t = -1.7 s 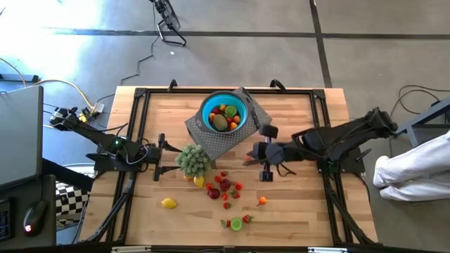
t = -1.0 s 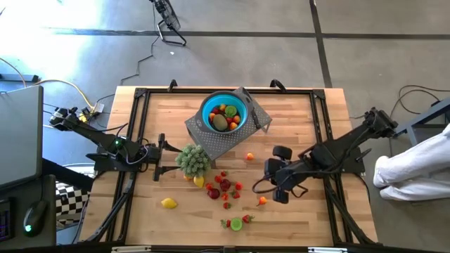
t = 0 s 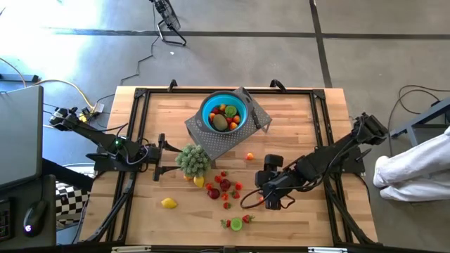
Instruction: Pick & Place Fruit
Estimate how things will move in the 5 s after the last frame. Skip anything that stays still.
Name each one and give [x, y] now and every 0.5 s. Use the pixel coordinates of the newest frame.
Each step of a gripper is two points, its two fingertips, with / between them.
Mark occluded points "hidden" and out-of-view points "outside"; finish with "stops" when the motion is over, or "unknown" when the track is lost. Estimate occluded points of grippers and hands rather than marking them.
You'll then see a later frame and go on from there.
red-yellow cherry: [262, 200] hidden hidden hidden hidden hidden hidden hidden hidden [238, 156] [229, 131]
robot's right gripper: [259, 193]/[260, 178] [264, 198]/[263, 184] [264, 206]/[263, 193] [261, 206]/[260, 194] [262, 208]/[261, 195] [262, 205]/[262, 197] [262, 204]/[262, 198] [261, 202]/[261, 196] [249, 184]/[249, 178] [234, 158]/[235, 151] [228, 134]/[229, 128]

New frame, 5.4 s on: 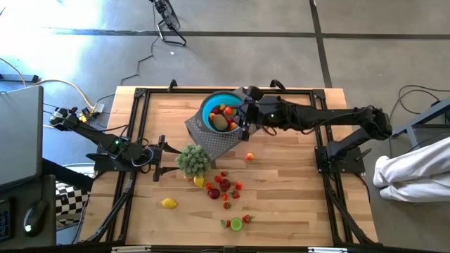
red-yellow cherry: [229, 111] [228, 103] [228, 106] [229, 110] [229, 114] [229, 120] stops
robot's left gripper: [182, 153]/[181, 168] [179, 159]/[174, 174] [174, 158]/[169, 173] stops
robot's right gripper: [227, 114]/[229, 107] [226, 106]/[227, 99] [222, 107]/[223, 101] [226, 114]/[228, 109] [228, 116]/[229, 109] [229, 117]/[230, 107] [244, 134]/[244, 128] [252, 157]/[252, 153] [260, 170]/[260, 170] [260, 172]/[260, 172] [266, 167]/[266, 167]

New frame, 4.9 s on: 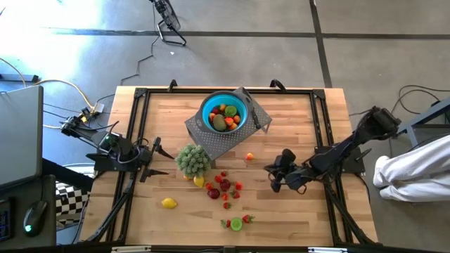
red-yellow cherry: [250, 157] [250, 157] [250, 157] [250, 157] [250, 157] [250, 157] [249, 158] [248, 160] [248, 161] [242, 153] [235, 143]
robot's right gripper: [264, 168]/[264, 168] [266, 165]/[267, 163] [262, 161]/[268, 149] [252, 164]/[256, 151] [247, 164]/[250, 151] [247, 163]/[249, 153] [247, 161]/[249, 154] [246, 164]/[247, 159] [246, 164]/[246, 159] [241, 159]/[241, 153] [232, 144]/[233, 138]

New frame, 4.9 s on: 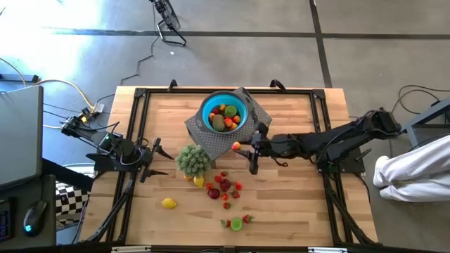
red-yellow cherry: [236, 146] [229, 129] [222, 112] [218, 102] [219, 104] [220, 108] [221, 114] stops
robot's right gripper: [234, 149]/[235, 143] [229, 121]/[231, 115] [220, 110]/[222, 104] [216, 105]/[218, 99] [218, 108]/[220, 102] [216, 110]/[218, 100] [226, 107]/[227, 101] [236, 116]/[236, 116] [243, 120]/[243, 120] [255, 130]/[255, 130] [259, 149]/[259, 149]

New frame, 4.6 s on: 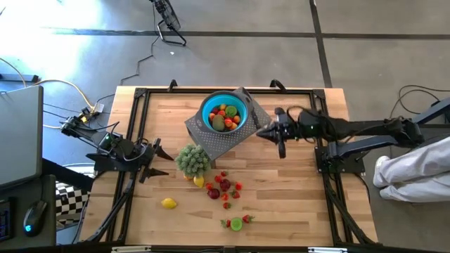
robot's left gripper: [174, 160]/[169, 173] [174, 160]/[169, 173] [175, 156]/[171, 168] [175, 154]/[172, 167] [174, 150]/[169, 162] [183, 163]/[177, 174] [186, 188]/[181, 202] [182, 203]/[183, 217] [169, 199]/[173, 212] [169, 195]/[171, 210] [167, 192]/[169, 206]
robot's right gripper: [256, 135]/[256, 135] [261, 149]/[261, 149] [275, 149]/[275, 149] stops

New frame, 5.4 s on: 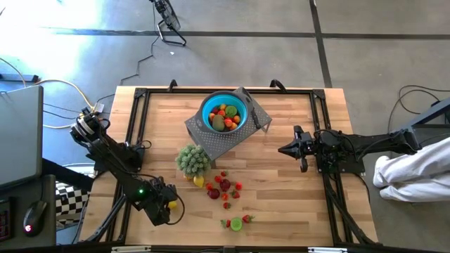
yellow lemon: [169, 203] [171, 202] [172, 201] [172, 201] [173, 201] [173, 201] [173, 201] [174, 202] [179, 204] [185, 207] [208, 180]
robot's left gripper: [169, 196]/[171, 209] [168, 196]/[170, 209] [171, 193]/[173, 207] [171, 193]/[174, 207] [171, 193]/[173, 207] [171, 195]/[173, 206] [171, 195]/[173, 206] [171, 195]/[173, 206] [175, 197]/[177, 206] [190, 200]/[192, 211] [217, 183]/[218, 195]

